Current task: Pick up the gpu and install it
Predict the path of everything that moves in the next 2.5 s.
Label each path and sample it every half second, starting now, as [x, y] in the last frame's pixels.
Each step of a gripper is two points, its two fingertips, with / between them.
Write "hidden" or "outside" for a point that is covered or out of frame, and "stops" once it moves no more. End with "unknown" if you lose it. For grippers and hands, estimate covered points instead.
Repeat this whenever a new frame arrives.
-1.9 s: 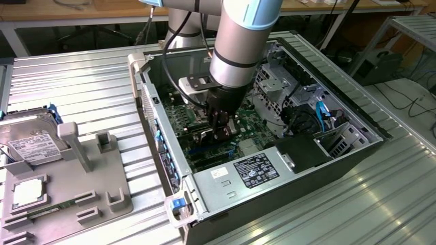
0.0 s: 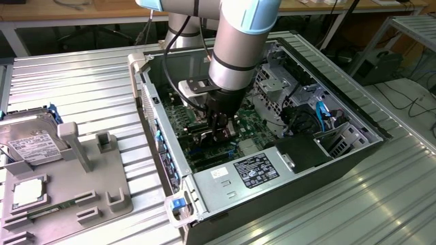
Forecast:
gripper: [209, 138]/[212, 143] [209, 138]/[212, 143] [209, 137]/[212, 143] [210, 133]/[214, 141] [211, 128]/[215, 136] [213, 122]/[217, 130]

